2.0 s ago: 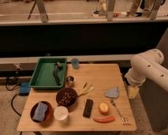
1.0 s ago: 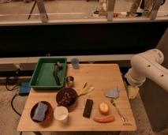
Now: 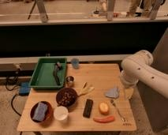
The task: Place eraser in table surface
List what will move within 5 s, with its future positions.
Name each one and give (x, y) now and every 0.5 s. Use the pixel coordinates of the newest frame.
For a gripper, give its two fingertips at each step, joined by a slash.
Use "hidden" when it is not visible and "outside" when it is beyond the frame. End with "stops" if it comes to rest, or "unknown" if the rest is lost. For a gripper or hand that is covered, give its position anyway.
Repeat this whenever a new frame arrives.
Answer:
robot's right gripper: (126, 98)/(119, 79) (121, 98)/(111, 80) (116, 98)/(105, 81) (112, 98)/(99, 82) (109, 99)/(94, 84) (106, 99)/(89, 87) (103, 99)/(86, 89) (101, 99)/(83, 90) (100, 99)/(82, 92) (99, 99)/(82, 93) (97, 101)/(80, 95)

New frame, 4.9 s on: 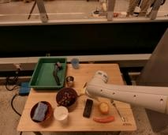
robot's right gripper: (97, 101)/(80, 95) (96, 102)/(79, 96) (96, 103)/(78, 98) (95, 104)/(78, 99) (95, 105)/(78, 100) (93, 105)/(80, 102) (92, 105)/(82, 102) (89, 102)/(87, 102) (90, 101)/(85, 100) (94, 103)/(79, 102) (95, 103)/(77, 103)

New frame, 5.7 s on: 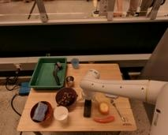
robot's right gripper: (95, 103)/(78, 103) (95, 103)/(79, 103) (93, 104)/(81, 103) (90, 104)/(82, 104) (89, 104)/(84, 104) (88, 102)/(87, 102) (88, 101)/(86, 101) (89, 101)/(85, 101) (89, 101)/(86, 101) (89, 101)/(85, 100) (87, 100)/(86, 100)

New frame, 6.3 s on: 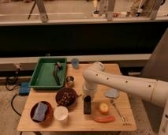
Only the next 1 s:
black rectangular eraser: (87, 105) (89, 102) (89, 100)
robot's right gripper: (86, 100)/(85, 100) (87, 98)/(86, 98) (87, 95)/(86, 95)

